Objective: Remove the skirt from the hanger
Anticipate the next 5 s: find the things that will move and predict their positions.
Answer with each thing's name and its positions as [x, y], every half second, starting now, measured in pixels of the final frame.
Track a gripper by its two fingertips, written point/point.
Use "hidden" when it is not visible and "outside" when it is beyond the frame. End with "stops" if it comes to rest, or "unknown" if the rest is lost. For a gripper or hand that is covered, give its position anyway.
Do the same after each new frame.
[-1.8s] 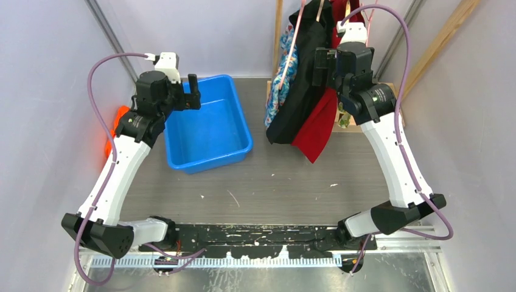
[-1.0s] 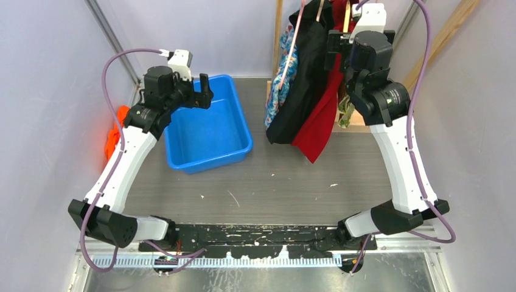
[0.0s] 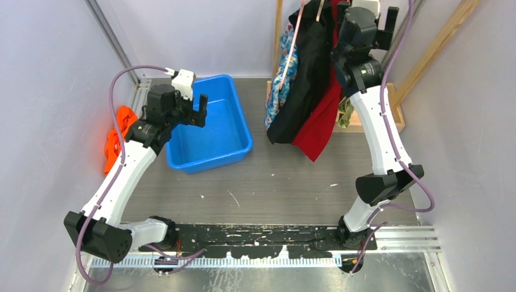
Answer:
yellow lemon-print skirt: [347, 95] [346, 95] [346, 94] [345, 94] [348, 95] [350, 96] [349, 96] [346, 95] [344, 94] [349, 84] [353, 79]
thin pink wire hanger: hidden hidden hidden [358, 42] [362, 41] [366, 39] [365, 40] [364, 40] hidden hidden [377, 29]
robot's left gripper: [181, 105]/[206, 112] [180, 107]/[205, 114] [180, 108]/[205, 115] [179, 110]/[204, 117] [178, 110]/[203, 118] [181, 121]/[205, 128] stops
robot's right gripper: [360, 23]/[392, 27] [377, 29]/[406, 38] [370, 28]/[398, 37] [371, 18]/[398, 28] [371, 16]/[398, 28] [375, 27]/[404, 41] [362, 30]/[389, 41] [358, 21]/[385, 31] [355, 20]/[381, 29] [360, 26]/[383, 34] [365, 26]/[374, 29]

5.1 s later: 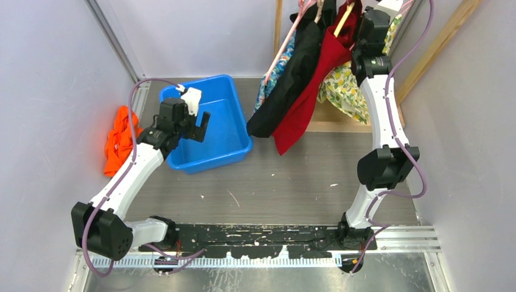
yellow lemon-print skirt: [355, 79] [344, 95] [336, 114] [327, 132] [318, 151] [312, 155] [311, 151] [311, 150] [314, 151] [316, 152] [309, 145]
thin pink wire hanger: [377, 29] [370, 46] [362, 66] [353, 85] [341, 102] [335, 109] [336, 109] [339, 110] [344, 113] [345, 115] [339, 107]
red garment: [318, 77] [320, 77] [321, 76] [321, 76] [320, 75] [320, 73] [323, 72] [326, 71] stops
robot's left gripper: [179, 122]/[203, 130] [178, 121]/[203, 129] [178, 121]/[203, 128] [184, 122]/[207, 130] [201, 102]/[223, 110] [227, 107]/[244, 110] [262, 125]/[274, 123] [267, 119]/[276, 116] [273, 116]/[281, 115] [281, 115]/[288, 114] [286, 113]/[286, 113]
robot's right gripper: [366, 26]/[375, 29] [367, 18]/[377, 22] [373, 33]/[384, 37] [352, 71]/[363, 74] [322, 89]/[329, 90] [303, 95]/[307, 95] [309, 96]/[311, 95] [307, 95]/[310, 93] [311, 99]/[312, 96] [312, 101]/[313, 97] [310, 94]/[312, 92]

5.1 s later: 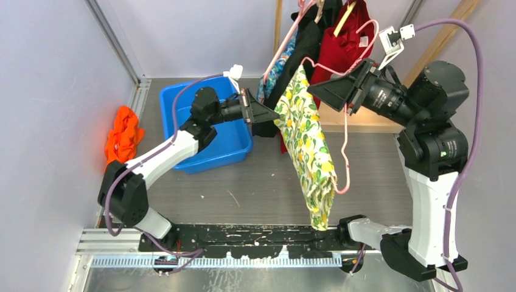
yellow lemon-print skirt: [307, 144] [281, 121] [261, 93] [215, 77] [176, 98] [197, 115] [209, 127] stops
thin pink wire hanger: [337, 105] [332, 95] [335, 96] [341, 100] [343, 101] [353, 98] [368, 94] [397, 113] [394, 111] [386, 99] [353, 91]
red garment: [329, 71] [332, 71] [339, 73] [343, 79] [346, 81] [355, 80] [369, 79] [363, 78] [363, 78] [362, 79] [344, 77]
black garment: [295, 70] [296, 70] [300, 71] [304, 74] [308, 76] [314, 75] [321, 74] [322, 74] [321, 74] [321, 74] [316, 74]
blue floral garment: [277, 71] [277, 71] [279, 71] hidden [285, 77] [288, 77] stops
robot's left gripper: [279, 114]/[279, 114] [223, 81]/[223, 81] [181, 30]/[181, 30] [138, 25]/[139, 25] [175, 44]/[175, 44] [201, 81]/[201, 81] [190, 89]/[208, 83] [185, 97]/[206, 91] [177, 101]/[200, 95] stops
robot's right gripper: [309, 87]/[314, 86] [328, 75]/[337, 76] [337, 84]/[348, 85] [349, 92]/[361, 93] [348, 90]/[360, 91] [363, 82]/[375, 83] [378, 73]/[392, 74] [399, 86]/[415, 87] [403, 83]/[418, 82] [392, 74]/[407, 72] [338, 71]/[349, 69]

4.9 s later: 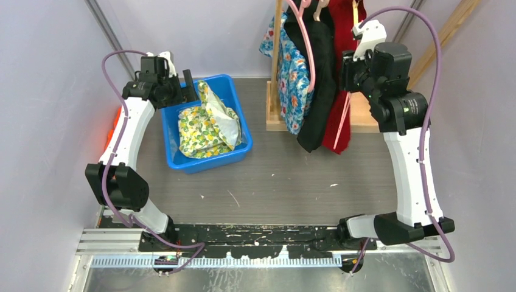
thin pink wire hanger: [350, 90] [374, 92] [359, 68] [367, 41] [377, 35] [385, 40] [381, 56] [384, 50] [387, 47] [391, 45] [405, 38]
red garment: [345, 77] [336, 77] [326, 77] [344, 73] [352, 67] [354, 68] [347, 79] [349, 76] [352, 76] stops
black garment: [317, 74] [306, 76] [296, 69] [306, 72] [311, 73] [311, 73] [307, 73] stops
blue floral garment: [289, 74] [282, 79] [272, 73] [279, 79] [285, 78] [285, 75] [279, 79] stops
robot's left gripper: [175, 103]/[198, 98] [177, 102]/[199, 96] [178, 101]/[200, 95] [182, 98]/[203, 92] [182, 96]/[203, 90] [183, 95]/[204, 89] [186, 101]/[207, 95] stops
robot's right gripper: [340, 73]/[351, 70] [367, 67]/[381, 66] [360, 45]/[373, 43] [378, 10]/[390, 9] outside/[415, 0] [406, 11]/[418, 13] [391, 22]/[404, 24] [395, 19]/[409, 20] [415, 21]/[430, 23] [419, 9]/[433, 11] [431, 1]/[445, 3]

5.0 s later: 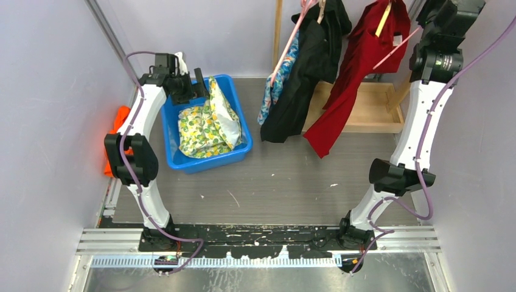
thin pink wire hanger: [407, 37] [406, 31] [406, 43] [405, 47] [405, 47] [407, 47] [409, 47] [408, 48] [412, 48] [417, 47] [415, 44]
robot's right gripper: [433, 0]/[446, 2] outside/[437, 0] [412, 20]/[422, 23] [406, 29]/[416, 31] [407, 32]/[417, 34] [395, 30]/[423, 38] [386, 32]/[419, 37] [397, 30]/[436, 36] [368, 23]/[400, 28] [373, 9]/[404, 16] [374, 13]/[402, 22]

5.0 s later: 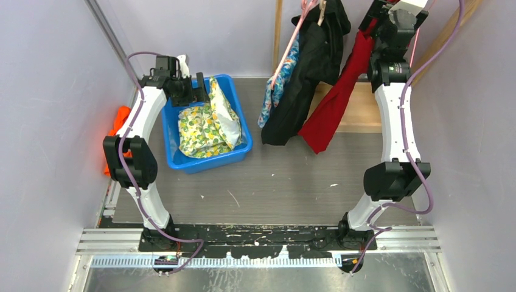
thin pink wire hanger: [415, 44] [413, 39] [411, 37] [411, 38] [416, 41] [420, 45] [420, 53] [413, 49] [407, 47] [407, 44] [415, 44]
red garment: [353, 76] [356, 75] [354, 76] [343, 81] [347, 80] [354, 80] [351, 80] [355, 73] [350, 73] [342, 76] [346, 80]
robot's left gripper: [190, 104]/[209, 100] [188, 109]/[208, 105] [186, 110]/[206, 106] [185, 108]/[205, 104] [185, 108]/[205, 104] [185, 110]/[205, 106] [185, 110]/[205, 106] [181, 110]/[201, 106] [179, 112]/[200, 107] stops
robot's right gripper: [374, 13]/[402, 22] [375, 16]/[394, 22] [375, 16]/[388, 20] [368, 11]/[381, 14] outside [374, 16]/[395, 22] [375, 10]/[398, 17] [374, 13]/[393, 21] [374, 13]/[386, 18] [366, 12]/[379, 16] outside

